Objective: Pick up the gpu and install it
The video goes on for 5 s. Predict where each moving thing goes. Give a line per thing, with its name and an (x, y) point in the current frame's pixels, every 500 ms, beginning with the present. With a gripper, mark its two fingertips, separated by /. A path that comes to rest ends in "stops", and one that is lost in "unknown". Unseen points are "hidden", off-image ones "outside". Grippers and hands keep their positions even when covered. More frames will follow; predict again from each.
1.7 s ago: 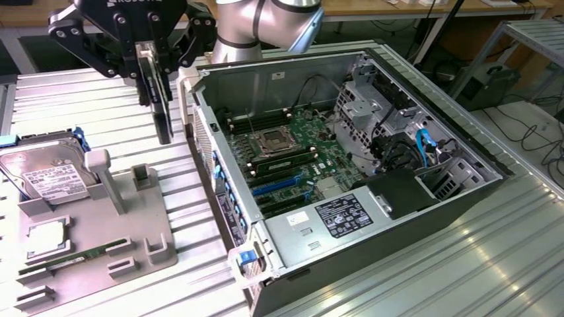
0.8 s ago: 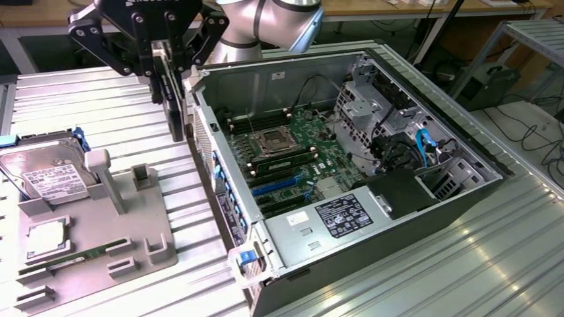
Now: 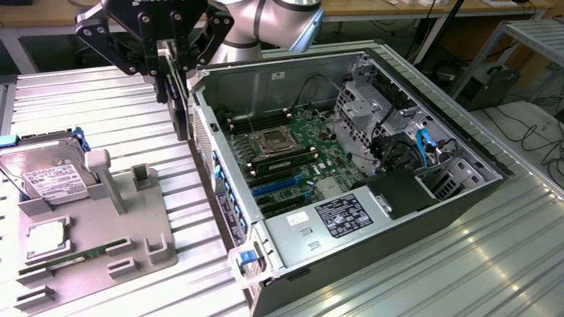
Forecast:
graphics card with fan: (175, 89) (179, 88) (183, 87) (188, 87) (193, 86) (197, 86) (200, 85) (204, 84) (208, 84) (212, 84) (216, 83)
gripper: (182, 94)/(166, 97) (185, 94)/(170, 97) (189, 93)/(174, 96) (193, 93)/(178, 95) (197, 92)/(181, 95) (201, 91)/(186, 94) (205, 91)/(190, 93) (208, 90)/(193, 93) (213, 90)/(198, 92) (217, 89)/(202, 92) (220, 88)/(206, 91)

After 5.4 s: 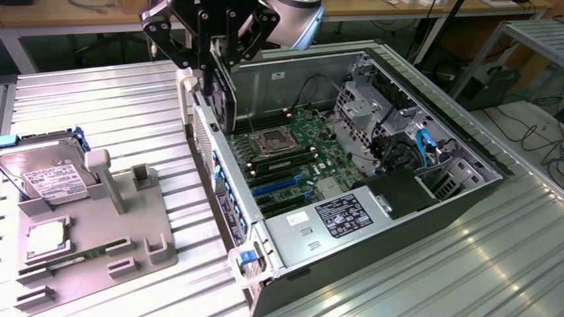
graphics card with fan: (219, 83) (223, 82) (227, 82) (231, 81) (235, 81) (240, 80) (246, 79) (251, 78) (256, 77) (261, 76) (266, 76)
gripper: (223, 88)/(209, 90) (227, 87)/(213, 90) (230, 87)/(216, 89) (234, 86)/(220, 89) (238, 86)/(224, 88) (242, 85)/(228, 88) (248, 84)/(234, 87) (253, 84)/(239, 86) (258, 83)/(245, 85) (263, 82)/(250, 84) (267, 81)/(254, 84)

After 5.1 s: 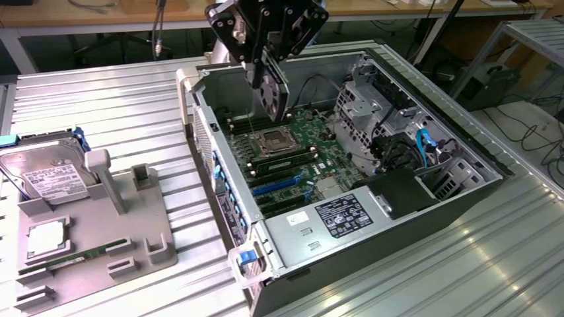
graphics card with fan: (267, 76) (274, 75) (280, 74) (285, 73) (289, 72) (293, 72) (296, 71) (300, 70) (304, 70) (309, 69) (312, 68)
gripper: (268, 81)/(255, 83) (272, 80)/(260, 83) (282, 79)/(270, 81) (286, 78)/(274, 81) (290, 78)/(278, 80) (293, 77)/(282, 79) (297, 77)/(285, 79) (301, 76)/(290, 78) (305, 75)/(294, 77) (309, 75)/(298, 77) (312, 74)/(301, 76)

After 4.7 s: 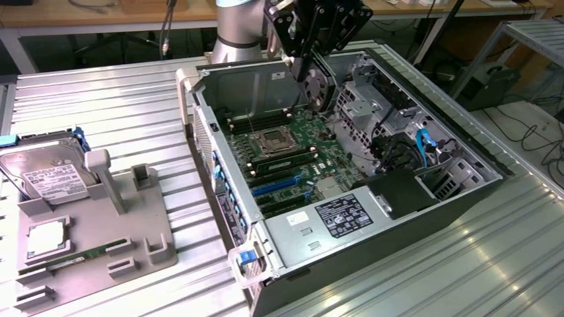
graphics card with fan: (310, 69) (314, 68) (317, 68) (320, 67) (325, 67) stops
gripper: (310, 75)/(299, 77) (313, 74)/(302, 76) (316, 74)/(305, 76) (320, 73)/(309, 75) (324, 73)/(314, 74) (332, 71)/(321, 73) stops

